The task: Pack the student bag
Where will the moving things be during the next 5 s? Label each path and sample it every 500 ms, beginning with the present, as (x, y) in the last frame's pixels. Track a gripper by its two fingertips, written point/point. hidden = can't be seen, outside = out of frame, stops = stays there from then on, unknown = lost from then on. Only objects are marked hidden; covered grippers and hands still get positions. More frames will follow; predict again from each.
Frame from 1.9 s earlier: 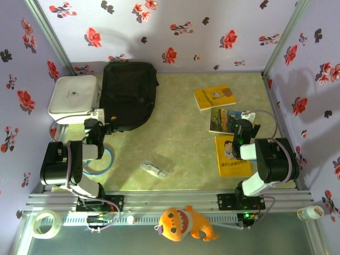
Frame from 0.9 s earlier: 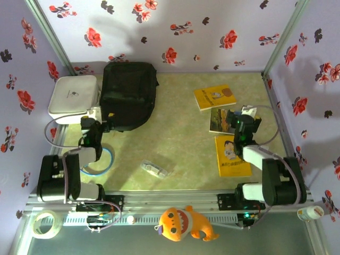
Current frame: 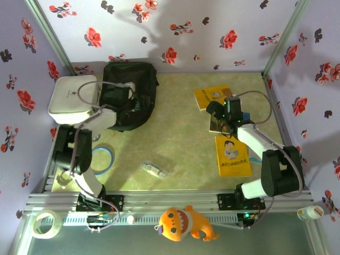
black backpack: (129, 96) (133, 102) (137, 108) (143, 110) (149, 108) stops
robot's left gripper: (130, 102)/(146, 100) (146, 116)/(160, 115) (149, 132)/(163, 132) (142, 123)/(156, 121) (147, 127)/(157, 124) (157, 123)/(166, 122) (165, 123)/(171, 122) (169, 122)/(174, 122) (172, 124)/(177, 125) stops
robot's right gripper: (212, 107)/(227, 116) (207, 107)/(221, 116) (183, 109)/(196, 116) (161, 101)/(170, 105) (174, 100)/(176, 102) (178, 106)/(183, 110) (179, 113)/(182, 115) stops

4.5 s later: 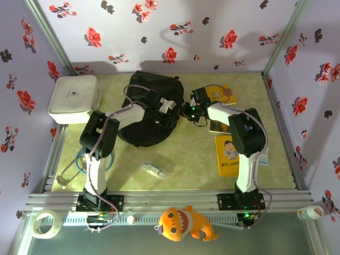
robot's left gripper: (174, 125)/(178, 125) (175, 125)/(176, 125) (175, 124)/(175, 124) (173, 123)/(173, 123) (170, 125)/(170, 125) (166, 127)/(166, 127) (159, 133)/(160, 133) (151, 138)/(151, 138) (154, 135)/(154, 135) (156, 135)/(156, 135) (142, 136)/(142, 136)
robot's right gripper: (179, 115)/(182, 116) (180, 115)/(182, 116) (180, 115)/(182, 116) (177, 114)/(182, 117) (175, 112)/(180, 116) (175, 111)/(177, 112) (176, 110)/(177, 111) (176, 108)/(177, 108) (176, 112)/(183, 117) (168, 122)/(171, 126) (175, 116)/(176, 117)

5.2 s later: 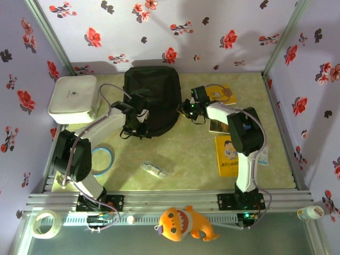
black backpack: (152, 101) (156, 101) (157, 100) (158, 100) stops
robot's left gripper: (142, 135)/(142, 135) (164, 127)/(164, 127) (169, 130)/(169, 130) (162, 133)/(162, 133) (147, 133)/(147, 133) (148, 132)/(148, 132) (163, 134)/(163, 134) (159, 135)/(159, 135) (152, 131)/(152, 131) (148, 125)/(148, 125) (140, 119)/(140, 119)
robot's right gripper: (178, 111)/(181, 113) (183, 112)/(190, 119) (180, 120)/(187, 128) (182, 122)/(184, 125) (185, 120)/(188, 122) (185, 117)/(192, 123) (177, 122)/(184, 131) (181, 126)/(184, 131) (185, 127)/(187, 128) (189, 127)/(190, 128) (183, 125)/(184, 126)

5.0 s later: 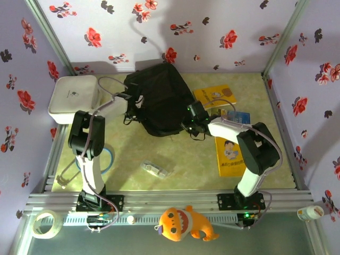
yellow book with cartoon boy: (233, 156) (233, 156) (233, 156) (223, 152) (213, 149) (203, 145) (203, 145) (203, 145) (202, 144) (202, 143) (202, 141)
robot's left gripper: (139, 118)/(139, 118) (129, 111)/(134, 111) (111, 106)/(128, 102) (118, 104)/(135, 100) (131, 107)/(146, 103) (164, 122)/(178, 121) (182, 132)/(193, 133) (187, 136)/(195, 136) (189, 139)/(195, 140) (190, 138)/(194, 138) (191, 136)/(195, 136)
robot's right gripper: (183, 125)/(184, 126) (171, 118)/(179, 126) (206, 122)/(219, 131) (218, 145)/(231, 155) (203, 137)/(213, 149) (202, 128)/(212, 138) (215, 140)/(221, 145) (216, 146)/(219, 149) (215, 144)/(218, 147) (214, 144)/(218, 147) (212, 141)/(215, 144)

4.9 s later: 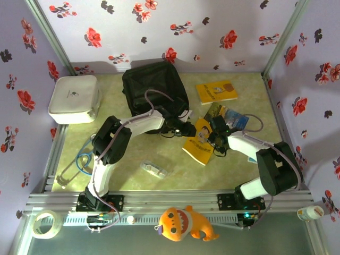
yellow book with cartoon boy: (202, 141) (202, 140) (188, 122) (173, 104) (158, 87) (161, 81) (161, 86) (185, 94) (196, 100) (196, 103) (195, 104)
robot's left gripper: (190, 136)/(195, 136) (192, 137)/(194, 137) (183, 125)/(184, 125) (154, 99)/(155, 98) (150, 90)/(150, 89) (153, 85)/(153, 84) (153, 90)/(153, 89) (148, 102)/(160, 97) (144, 112)/(157, 118) (142, 118)/(151, 116) (144, 122)/(149, 120)
robot's right gripper: (212, 142)/(215, 145) (211, 141)/(215, 144) (205, 129)/(212, 138) (192, 114)/(199, 127) (177, 97)/(179, 111) (167, 91)/(167, 103) (169, 95)/(169, 97) (190, 100)/(190, 101) (199, 106)/(200, 108) (198, 110)/(199, 111) (198, 111)/(199, 112)

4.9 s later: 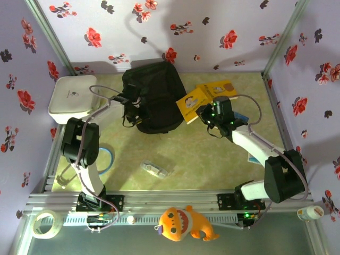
yellow book with cartoon boy: (195, 105) (197, 102) (206, 104) (202, 112) (185, 112) (175, 104) (167, 99) (160, 95) (159, 96) (160, 100) hidden
robot's left gripper: (142, 121)/(149, 117) (146, 117)/(148, 116) (147, 109)/(148, 108) (149, 103)/(150, 102) (152, 102)/(153, 102) (153, 100)/(154, 99) (153, 100)/(154, 99) (154, 101)/(155, 100) (153, 102)/(154, 101) (149, 103)/(149, 102) (135, 106)/(137, 103)
robot's right gripper: (198, 111)/(199, 112) (199, 111)/(200, 112) (207, 112)/(208, 113) (204, 120)/(205, 121) (190, 120)/(191, 122) (178, 106)/(178, 107) (171, 104)/(171, 106) (165, 102)/(166, 103) (163, 96)/(165, 102) (176, 95)/(179, 104) (207, 106)/(215, 117)

